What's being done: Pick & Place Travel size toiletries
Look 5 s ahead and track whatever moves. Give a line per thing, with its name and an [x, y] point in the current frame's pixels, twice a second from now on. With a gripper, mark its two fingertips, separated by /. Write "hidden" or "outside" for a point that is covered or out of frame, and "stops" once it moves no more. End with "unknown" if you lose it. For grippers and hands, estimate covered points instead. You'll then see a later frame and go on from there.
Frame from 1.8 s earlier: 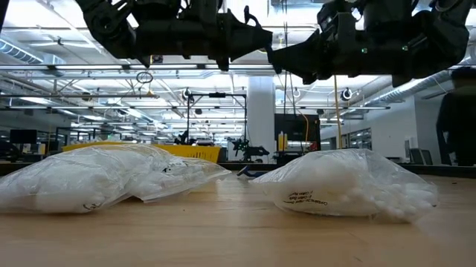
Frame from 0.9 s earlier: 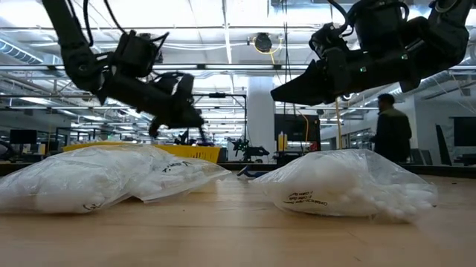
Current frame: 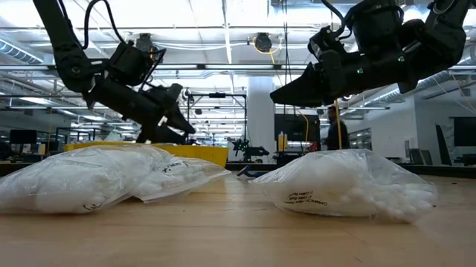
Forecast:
dark blue disposable razor: [257, 174] [257, 174] [257, 174] [260, 174] [262, 174] [260, 153] [258, 118] [262, 79] [269, 36] [267, 23] [268, 24]
robot's left gripper: [188, 143]/[196, 134] [205, 110]/[211, 98] [221, 75]/[223, 62] [222, 81]/[224, 68] [221, 82]/[224, 70] [221, 83]/[224, 70] [222, 81]/[224, 68] [224, 74]/[225, 61] [234, 47]/[233, 35] [253, 30]/[254, 16] [271, 26]/[273, 11]
robot's right gripper: [270, 94]/[271, 98] [281, 136]/[284, 137] [258, 188]/[260, 186] [293, 193]/[292, 191] [299, 195]/[298, 193] [294, 190]/[294, 189] [256, 123]/[256, 123] [269, 80]/[269, 80] [272, 44]/[272, 45] [263, 18]/[263, 19] [262, 22]/[262, 23]

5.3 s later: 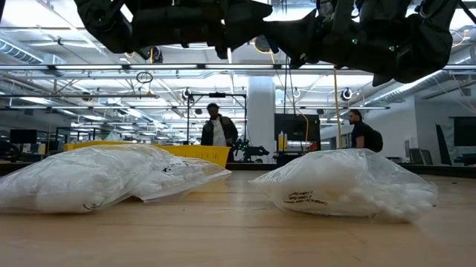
dark blue disposable razor: [268, 24] [246, 38] [225, 51] [204, 65] [197, 109] [188, 130] [185, 140] hidden hidden hidden hidden
robot's left gripper: [271, 26]/[273, 11] [271, 17]/[272, 8] [264, 15]/[264, 14] [215, 61]/[215, 61] [206, 111]/[208, 109] [197, 131]/[202, 126] [196, 128]/[207, 119] [190, 139]/[202, 131] [207, 112]/[215, 98] [203, 130]/[204, 110] [208, 135]/[214, 119]
robot's right gripper: [262, 24]/[261, 25] [261, 27]/[260, 29] [259, 47]/[257, 54] [259, 61]/[256, 71] [259, 63]/[256, 71] [259, 67]/[256, 75] [259, 71]/[257, 79] [259, 72]/[257, 79] stops

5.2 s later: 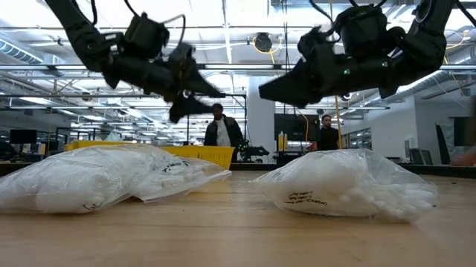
yellow plastic basket: [202, 161] [202, 161] [202, 161] [193, 159] [185, 158] stops
clear bag of cotton balls: [348, 185] [348, 185] [348, 185] [348, 185] [348, 185] [348, 185] [347, 184] [343, 178] [338, 171] [315, 124] [294, 80]
robot's left gripper: [218, 115]/[222, 99] [207, 52]/[210, 37] [195, 48]/[199, 34] [194, 52]/[198, 38] [193, 54]/[198, 41] [190, 62]/[196, 50] [193, 78]/[200, 67] [198, 79]/[206, 67] [197, 80]/[205, 69] [196, 84]/[204, 72] [229, 82]/[235, 64]
robot's right gripper: [259, 86]/[258, 92] [250, 145]/[257, 145] [231, 157]/[238, 156] [221, 149]/[225, 148] [216, 139]/[220, 139] [258, 101]/[252, 105] [328, 144]/[296, 151] [338, 187]/[315, 186] [321, 181]/[317, 181] [303, 110]/[303, 110] [292, 69]/[292, 69]

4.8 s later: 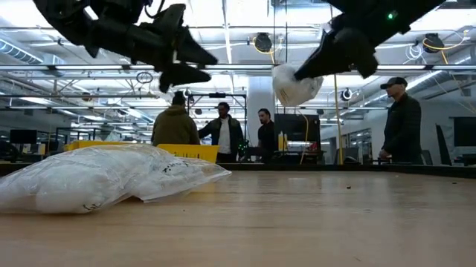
clear bag of cotton balls: [296, 85] [290, 74] [288, 73] [287, 72] [235, 81] [171, 93] [109, 120] [98, 133] [103, 144] stops
robot's left gripper: [211, 80]/[217, 65] [251, 81]/[256, 59] [280, 60]/[286, 37] [281, 57]/[283, 49] [271, 51]/[271, 51] [187, 67]/[187, 67] [119, 101]/[120, 101] [108, 118]/[114, 114] [126, 92]/[140, 77] [142, 79]/[152, 57] [147, 79]/[157, 56]
robot's right gripper: [296, 76]/[296, 76] [291, 66]/[291, 66] [291, 66]/[291, 66] [291, 65]/[291, 65] [284, 61]/[287, 61] [287, 54]/[291, 57] [286, 54]/[291, 57] [286, 55]/[290, 58] [284, 53]/[287, 60] [230, 120]/[229, 128] [196, 154]/[199, 155]

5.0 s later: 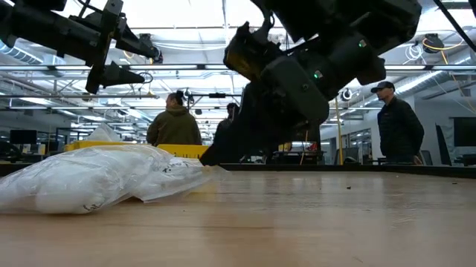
clear bag of cotton balls: [171, 177] [173, 177] [171, 176] [208, 137] [230, 102] [233, 100] [225, 92] [224, 91] [208, 90] [157, 107] [108, 138]
robot's left gripper: [147, 79]/[157, 56] [147, 79]/[157, 57] [147, 79]/[157, 57] [145, 84]/[155, 64] [173, 88]/[174, 68] [196, 93]/[194, 85] [199, 89]/[198, 85] [199, 86]/[199, 85] [196, 73]/[196, 73] [142, 77]/[142, 77] [91, 121]/[91, 121]
robot's right gripper: [196, 154]/[199, 155] [207, 167]/[207, 166] [211, 173]/[211, 173] [231, 88]/[231, 88] [247, 61]/[247, 61] [247, 68]/[247, 68] [237, 56]/[237, 56] [237, 56]/[237, 56] [241, 64]/[241, 64] [244, 68]/[249, 64] [243, 68]/[249, 64]

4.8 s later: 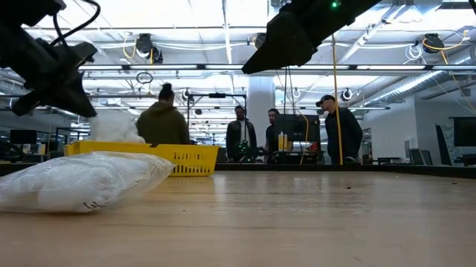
clear bag of cotton balls: [103, 144] hidden hidden hidden hidden hidden hidden hidden hidden hidden [103, 154]
clear bag of cotton balls: [115, 132] [98, 146] [102, 144] [103, 143] [103, 143] [103, 143] hidden hidden hidden hidden [103, 143]
clear bag of cotton balls: [80, 182] [80, 182] [80, 182] [80, 182] [80, 182] [80, 182] [96, 168] [118, 150] [149, 123] [181, 96] [200, 80]
robot's left gripper: [96, 116]/[96, 116] [77, 135]/[77, 135] [89, 130]/[93, 127] [107, 108]/[118, 99] [141, 55]/[146, 36] [144, 60]/[151, 43] [144, 60]/[151, 43] [144, 61]/[151, 43] [158, 83]/[160, 64] [186, 77]/[177, 55] [187, 81]/[181, 60]
robot's right gripper: [243, 68]/[249, 64] [243, 67]/[249, 64] [243, 67]/[249, 64] [218, 68]/[223, 73] [162, 123]/[169, 137] [144, 150]/[153, 159] [159, 171]/[160, 171] [167, 104]/[167, 104] [217, 45]/[217, 45] [220, 51]/[220, 51] [210, 33]/[210, 33]

